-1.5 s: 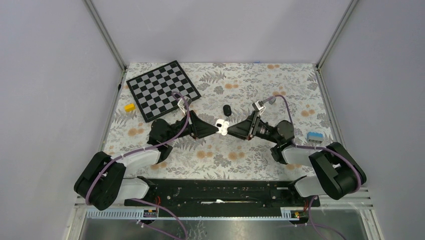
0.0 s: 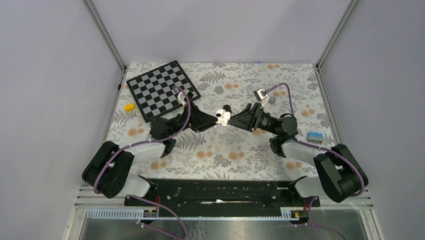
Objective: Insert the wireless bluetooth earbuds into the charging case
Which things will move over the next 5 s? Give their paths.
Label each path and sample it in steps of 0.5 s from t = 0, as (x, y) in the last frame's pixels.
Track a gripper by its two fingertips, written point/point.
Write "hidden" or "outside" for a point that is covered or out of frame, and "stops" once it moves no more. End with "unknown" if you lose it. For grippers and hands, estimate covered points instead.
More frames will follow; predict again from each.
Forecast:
white charging case: (222, 117) (222, 116) (222, 115) (222, 113) (222, 113) (222, 114) (225, 115) (232, 123) (240, 133) (242, 135) (242, 136)
robot's left gripper: (219, 119)/(218, 118) (219, 119)/(218, 118) (219, 117)/(218, 116) (219, 115)/(217, 114) (218, 115)/(217, 114) (221, 117)/(215, 112) (217, 118)/(212, 110) (200, 119)/(211, 112) (207, 127)/(217, 124) (209, 127)/(215, 125) (213, 125)/(217, 124)
robot's right gripper: (228, 121)/(225, 120) (227, 119)/(225, 118) (228, 116)/(224, 115) (227, 114)/(224, 113) (226, 113)/(224, 113) (226, 113)/(225, 113) (229, 113)/(227, 113) (235, 122)/(236, 123) (242, 133)/(244, 134) stops

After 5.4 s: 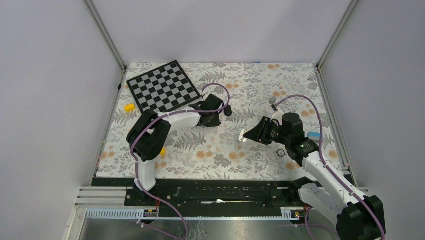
white charging case: (242, 136) (242, 137) (240, 139) (238, 139) (236, 138) stops
first white earbud: hidden hidden hidden (220, 120) (223, 119) (227, 119) (228, 124) (229, 129) (231, 129) stops
robot's left gripper: (215, 124)/(217, 124) (216, 124)/(217, 123) (217, 119)/(218, 119) (217, 116)/(218, 116) (220, 121)/(221, 122) (223, 111)/(224, 112) (228, 124)/(229, 124) (227, 126)/(228, 127) stops
robot's right gripper: (244, 135)/(246, 136) (243, 136)/(246, 137) (240, 138)/(242, 139) (239, 139)/(242, 139) (239, 137)/(240, 137) (236, 135)/(238, 136) stops

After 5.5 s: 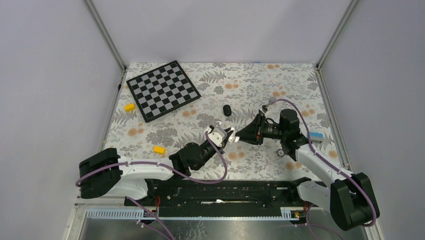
white charging case: (233, 137) (233, 138) (233, 138) (236, 143) (246, 150) (252, 151) (252, 151) (251, 151) (250, 149) (245, 148) (241, 146)
first white earbud: (233, 130) (233, 131) (232, 134) (222, 144) hidden hidden hidden hidden hidden hidden (236, 131)
robot's left gripper: (232, 129)/(233, 130) (233, 129)/(234, 130) (233, 128)/(233, 128) (223, 123)/(224, 123) (220, 129)/(229, 134) (220, 137)/(227, 141) (220, 141)/(224, 143) (221, 142)/(224, 144) (222, 143)/(224, 143) (226, 128)/(227, 128) (233, 130)/(234, 129)
robot's right gripper: (236, 134)/(236, 137) (236, 134)/(236, 137) (236, 135)/(236, 138) (237, 139)/(239, 141) (247, 145)/(250, 147) (252, 147)/(255, 149) (252, 147)/(255, 149) (252, 147)/(255, 149) (251, 147)/(254, 149) (245, 147)/(247, 148) (242, 144)/(243, 144)

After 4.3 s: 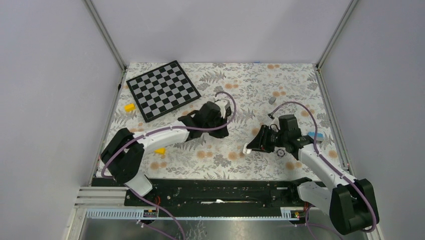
white charging case: (247, 149) (243, 147) (239, 147) stops
robot's left gripper: (226, 133)/(228, 134) (231, 130)/(232, 130) (234, 131)/(235, 130) (236, 134)/(236, 134) (236, 133)/(236, 133) (238, 138)/(238, 138) stops
robot's right gripper: (247, 147)/(250, 148) (242, 143)/(244, 143) (241, 146)/(242, 147) (240, 143)/(241, 144) (240, 144)/(241, 145) (240, 140)/(240, 142) stops

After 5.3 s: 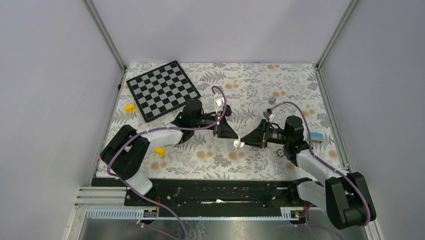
white charging case: (238, 144) (238, 144) (238, 144) (241, 152) (244, 154) (244, 154) (244, 154) (244, 154) (243, 150) (239, 138) (236, 129)
first white earbud: (239, 139) (238, 139) (238, 139) (240, 148) (243, 150) (243, 151) (243, 151) (243, 151) (242, 146) (239, 134) (236, 125)
robot's left gripper: (238, 136)/(239, 136) (237, 134)/(239, 135) (234, 133)/(237, 135) (229, 122)/(234, 124) (219, 125)/(225, 127) (218, 124)/(223, 126) (220, 122)/(223, 123) (220, 122)/(222, 122) (225, 121)/(227, 121) (225, 123)/(227, 123) (232, 123)/(232, 122)
robot's right gripper: (241, 140)/(241, 141) (241, 140)/(241, 142) (241, 141)/(241, 143) (243, 151)/(244, 152) (245, 152)/(247, 153) (245, 152)/(247, 154) (245, 153)/(247, 154) (245, 153)/(247, 154) (245, 151)/(247, 152) (240, 135)/(242, 137) (237, 126)/(238, 128)

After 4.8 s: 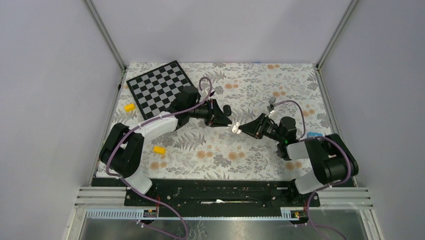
white charging case: (236, 128) (234, 130) (235, 134) stops
first white earbud: (237, 125) (234, 126) (235, 131) stops
second white earbud: (230, 125) (230, 125) (229, 130) (229, 136) (231, 139) stops
robot's left gripper: (231, 124)/(232, 122) (231, 122)/(232, 121) (229, 129)/(230, 127) (232, 137)/(233, 136) (231, 139)/(232, 138) (232, 139)/(233, 138) (232, 139)/(234, 138) (233, 138)/(234, 137) (233, 139)/(236, 135) (233, 138)/(236, 135) (230, 135)/(234, 133)
robot's right gripper: (239, 127)/(240, 128) (236, 127)/(236, 129) (238, 133)/(238, 134) (237, 135)/(238, 136) stops

